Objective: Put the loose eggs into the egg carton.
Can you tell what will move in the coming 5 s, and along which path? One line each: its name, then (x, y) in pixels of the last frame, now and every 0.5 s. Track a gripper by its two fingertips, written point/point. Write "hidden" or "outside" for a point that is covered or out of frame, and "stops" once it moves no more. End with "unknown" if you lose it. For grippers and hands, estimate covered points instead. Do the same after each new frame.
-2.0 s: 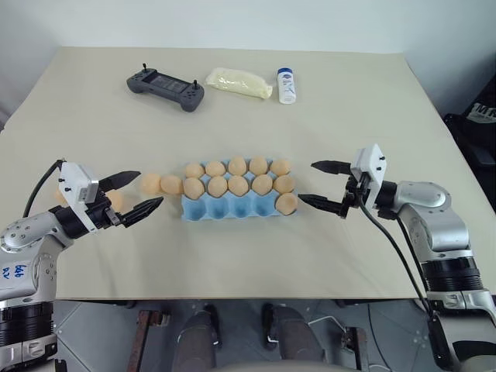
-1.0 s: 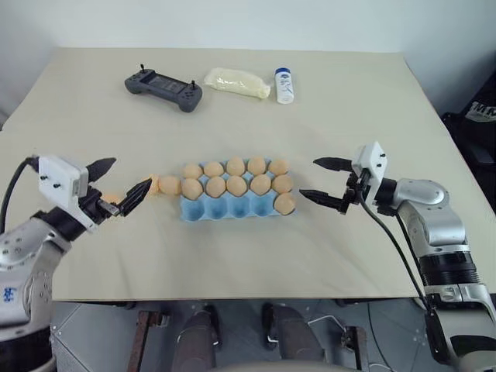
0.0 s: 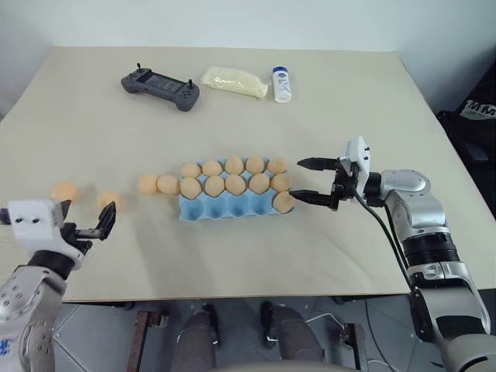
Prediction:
brown egg: (109, 202) (103, 202) (102, 203) (95, 162) (160, 172) (224, 183) (264, 191) (263, 196) (262, 200) (261, 204) (258, 203)
left gripper: (70, 200)/(114, 202) (75, 195)/(116, 195) (88, 202)/(113, 200) (83, 160)/(109, 159) (151, 168)/(172, 173) (219, 176)/(235, 186) (249, 182)/(264, 195) (193, 188)/(215, 199) (137, 193)/(167, 202) (106, 189)/(139, 196) (121, 168)/(153, 175)
right gripper: (297, 164)/(288, 192) (298, 167)/(288, 196) (299, 165)/(289, 195) (305, 163)/(296, 193) (312, 168)/(303, 199) (318, 173)/(309, 205) (323, 176)/(314, 208) (321, 172)/(312, 204) (318, 169)/(310, 201) (314, 166)/(307, 198) (313, 169)/(306, 200)

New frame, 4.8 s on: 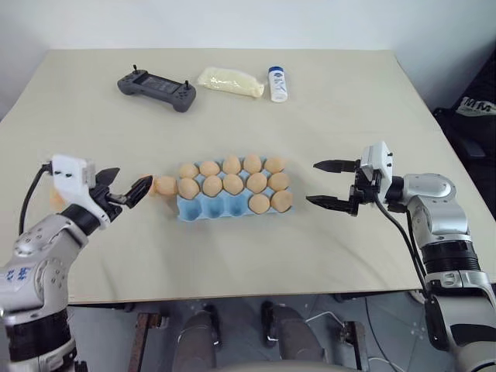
brown egg: (146, 185) (143, 185) (142, 184) (139, 182) (152, 173) (190, 154) (216, 162) (231, 185) (236, 195) stops
left gripper: (120, 168)/(152, 176) (123, 167)/(154, 173) (127, 176)/(156, 181) (128, 177)/(152, 181) (144, 169)/(166, 175) (185, 148)/(206, 158) (212, 155)/(231, 168) (228, 178)/(245, 193) (236, 179)/(253, 200) (203, 157)/(226, 179) (124, 187)/(155, 198)
right gripper: (313, 166)/(305, 198) (314, 173)/(306, 205) (315, 173)/(307, 204) (316, 171)/(307, 202) (316, 170)/(307, 202) (317, 170)/(308, 203) (320, 172)/(310, 204) (324, 174)/(312, 206) (325, 172)/(313, 204) (324, 168)/(312, 199) (318, 167)/(309, 198)

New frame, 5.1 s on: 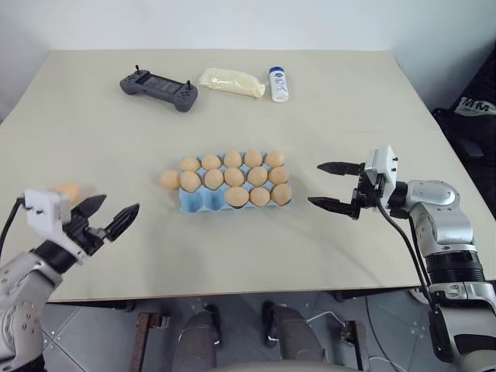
brown egg: (171, 180) (169, 181) (164, 182) (164, 181) (156, 182) (153, 181) (147, 161) (187, 173) (205, 191) (208, 199) (208, 199)
brown egg: (66, 193) (64, 193) (59, 197) stops
left gripper: (106, 195)/(139, 204) (102, 181)/(136, 190) (140, 163)/(168, 174) (149, 157)/(176, 169) (147, 171)/(173, 184) (146, 173)/(170, 184) (139, 153)/(164, 163) (183, 164)/(204, 178) (198, 173)/(219, 189) (169, 159)/(195, 176) (101, 192)/(135, 201)

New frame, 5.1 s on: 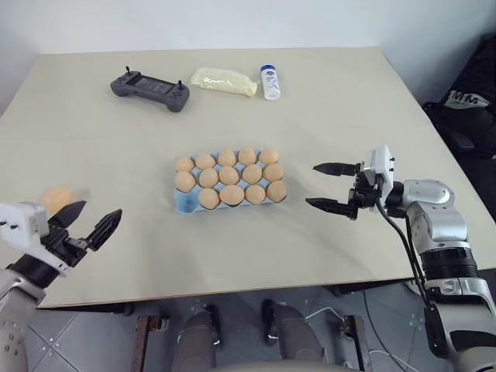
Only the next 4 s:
brown egg: (57, 199) (57, 199) (57, 200) (57, 200) (69, 187) (128, 185) (177, 187) (184, 199) (184, 199)
left gripper: (86, 202)/(122, 209) (12, 187)/(55, 177) (26, 190)/(63, 182) (39, 196)/(69, 190) (59, 189)/(84, 185) (120, 182)/(143, 187) (172, 176)/(192, 190) (177, 171)/(197, 192) (158, 157)/(180, 181)

